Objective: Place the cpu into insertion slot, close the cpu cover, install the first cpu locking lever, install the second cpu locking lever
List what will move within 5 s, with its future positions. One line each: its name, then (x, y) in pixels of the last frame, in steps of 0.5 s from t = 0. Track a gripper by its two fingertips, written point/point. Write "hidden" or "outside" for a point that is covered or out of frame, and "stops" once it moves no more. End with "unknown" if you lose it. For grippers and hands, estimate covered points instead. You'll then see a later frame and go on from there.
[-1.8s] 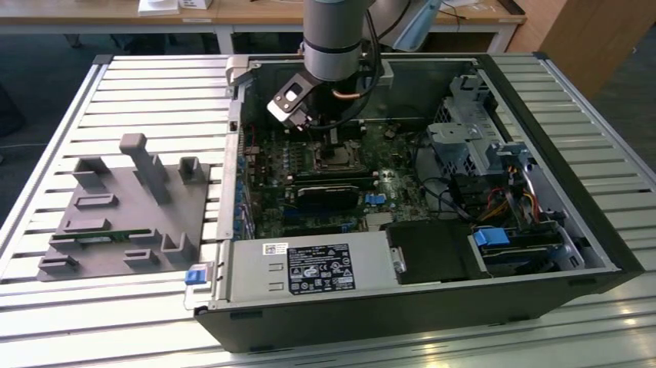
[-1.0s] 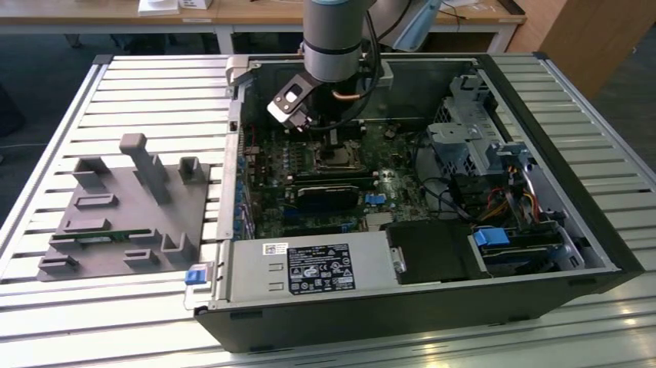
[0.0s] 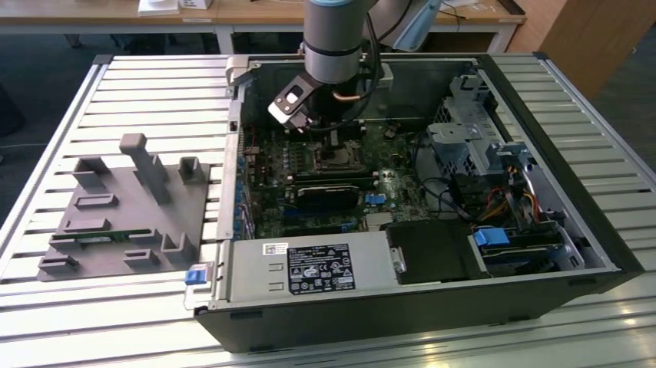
gripper: (327, 157)/(327, 156) (327, 156)/(327, 156) (328, 153)/(328, 153) (328, 153)/(328, 153) (330, 153)/(330, 153) (333, 153)/(333, 153) (336, 153)/(336, 153) stops

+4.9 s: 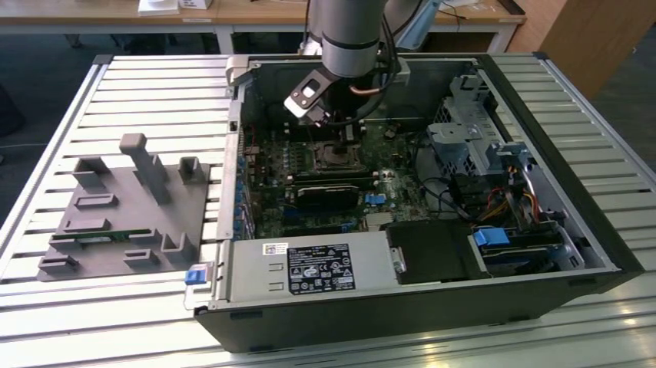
gripper: (340, 152)/(340, 152) (340, 150)/(340, 150) (341, 146)/(341, 146) (341, 141)/(341, 141) (342, 136)/(342, 136) (342, 132)/(342, 131) stops

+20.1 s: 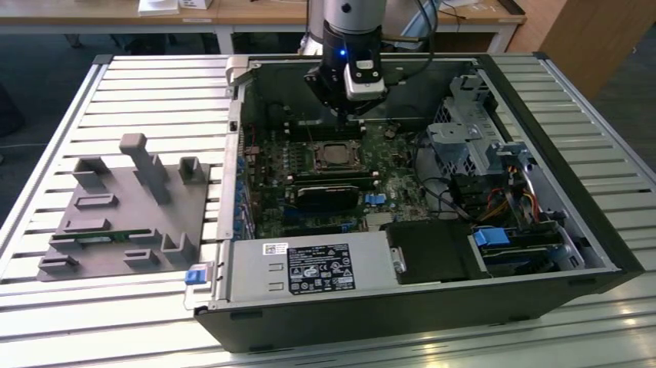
gripper: (342, 127)/(342, 127) (342, 127)/(342, 127) (342, 127)/(342, 127) (342, 127)/(342, 127) (341, 127)/(341, 127) (333, 127)/(333, 127) (330, 127)/(330, 127) (328, 127)/(327, 127) (322, 128)/(322, 128) stops

